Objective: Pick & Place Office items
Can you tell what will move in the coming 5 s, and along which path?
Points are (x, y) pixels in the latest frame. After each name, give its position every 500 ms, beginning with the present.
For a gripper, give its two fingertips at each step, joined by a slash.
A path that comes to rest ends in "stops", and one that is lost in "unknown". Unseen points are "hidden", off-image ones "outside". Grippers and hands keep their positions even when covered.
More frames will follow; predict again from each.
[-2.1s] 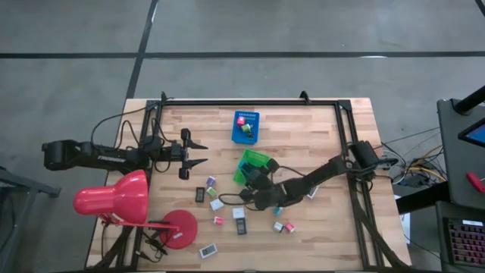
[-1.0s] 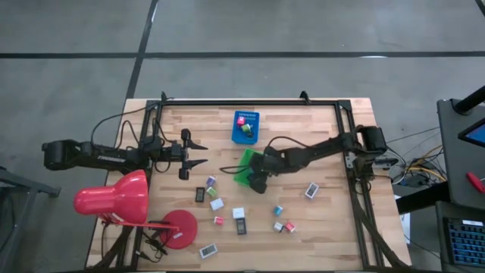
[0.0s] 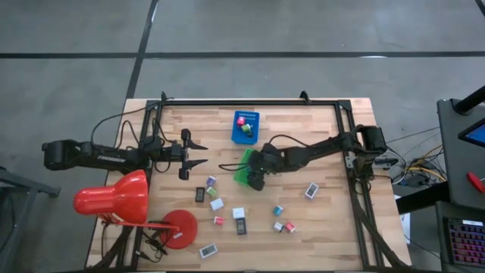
robot's left gripper: (208, 149)/(208, 160) (211, 152)/(211, 163) (212, 153)/(211, 164) (212, 153)/(211, 164) (212, 153)/(210, 164) (212, 172)/(207, 181) (212, 187)/(207, 197) (216, 208)/(208, 220) (224, 210)/(214, 226) (225, 216)/(216, 233) (224, 212)/(218, 230)
robot's right gripper: (249, 172)/(253, 162) (238, 175)/(242, 163) (236, 190)/(237, 176) (242, 188)/(243, 174) (242, 189)/(243, 175) (242, 189)/(243, 175) (243, 190)/(244, 176) (247, 192)/(247, 178) (252, 193)/(253, 179) stops

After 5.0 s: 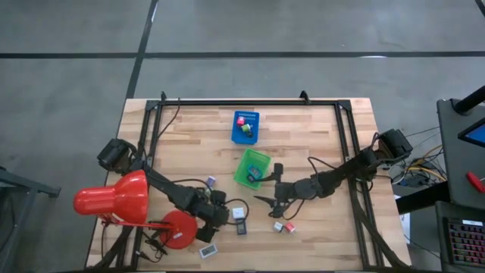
pink stamp: hidden hidden hidden hidden (223, 217) (225, 202) (227, 176) (230, 151) (238, 140) (246, 129) (248, 124)
robot's left gripper: (224, 212)/(218, 230) (223, 214)/(219, 228) (221, 214)/(219, 223) (221, 215)/(219, 222) (226, 217)/(223, 224) (230, 200)/(227, 207) (233, 173)/(232, 181) (234, 148)/(234, 155) (238, 130)/(238, 137) (251, 126)/(251, 132) (248, 123)/(248, 129)
robot's right gripper: (254, 196)/(255, 182) (254, 196)/(255, 182) (254, 196)/(255, 182) (254, 196)/(255, 182) (254, 196)/(255, 182) (254, 196)/(254, 182) (253, 195)/(254, 181) (258, 192)/(258, 177) (256, 184)/(257, 171) (258, 184)/(258, 170) (260, 183)/(260, 169)

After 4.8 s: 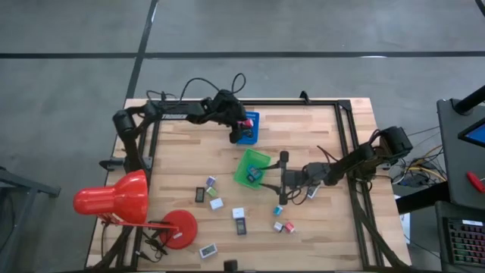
pink stamp: (249, 123) (248, 126) (247, 127) (245, 132) stops
robot's left gripper: (249, 122)/(250, 128) (248, 126)/(249, 131) (247, 127)/(247, 132) (246, 126)/(247, 134) (249, 121)/(249, 130) (253, 128)/(252, 138) (237, 134)/(236, 146) (223, 144)/(221, 155) stops
robot's right gripper: (259, 183)/(260, 170) (260, 182)/(261, 169) (260, 182)/(261, 169) (260, 182)/(261, 169) (261, 182)/(261, 169) (260, 182)/(261, 169) (261, 184)/(261, 171) (261, 192)/(260, 179) (269, 205)/(267, 193) (280, 209)/(278, 197) (284, 212)/(280, 199)

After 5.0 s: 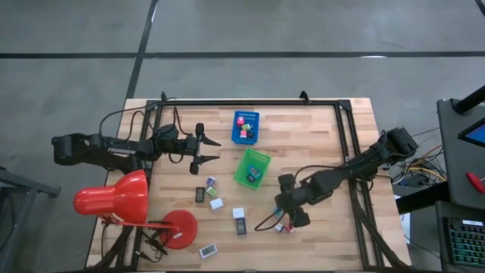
teal stamp: (278, 211) hidden hidden hidden hidden hidden hidden hidden (247, 204) (243, 187) (241, 163)
robot's right gripper: (284, 212)/(280, 199) (281, 216)/(275, 205) (283, 217)/(277, 206) (281, 216)/(275, 206) (279, 214)/(275, 208) (279, 214)/(276, 209) (269, 217)/(267, 212) (256, 214)/(254, 209) (246, 207)/(245, 201) (243, 190)/(243, 184) (240, 163)/(240, 157)

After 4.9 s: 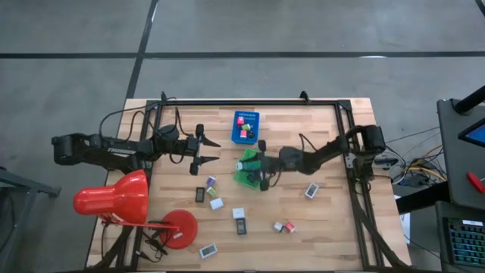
teal stamp: (240, 166) (243, 151) (245, 135) (247, 126) stops
robot's left gripper: (221, 147)/(220, 158) (221, 147)/(220, 158) (221, 147)/(220, 158) (221, 147)/(220, 158) (221, 147)/(220, 158) (221, 148)/(220, 159) (221, 148)/(219, 159) (220, 151)/(218, 162) (220, 153)/(218, 164) (218, 157)/(216, 169) (213, 167)/(211, 182)
robot's right gripper: (240, 168)/(240, 163) (242, 139)/(243, 134) (241, 125)/(243, 121) (248, 122)/(250, 117) (248, 128)/(250, 124) (244, 126)/(246, 122) (244, 128)/(248, 120) (234, 126)/(236, 116) (234, 147)/(234, 135) (241, 172)/(240, 157) (251, 183)/(252, 169)

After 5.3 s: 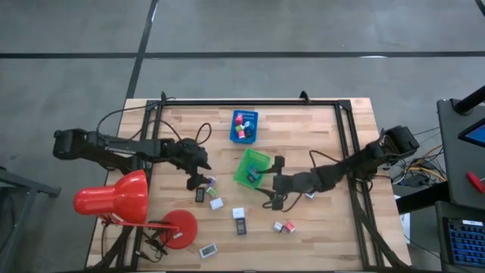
purple stamp: (211, 181) (211, 181) hidden hidden hidden hidden hidden (220, 164) (222, 158) (228, 154) (237, 144)
robot's left gripper: (211, 169)/(211, 183) (209, 172)/(214, 185) (209, 172)/(216, 185) (208, 174)/(215, 185) (210, 177)/(212, 182) (210, 178)/(212, 183) (218, 176)/(220, 182) (222, 164)/(222, 170) (223, 156)/(224, 162) (229, 151)/(229, 158) (240, 143)/(240, 149)

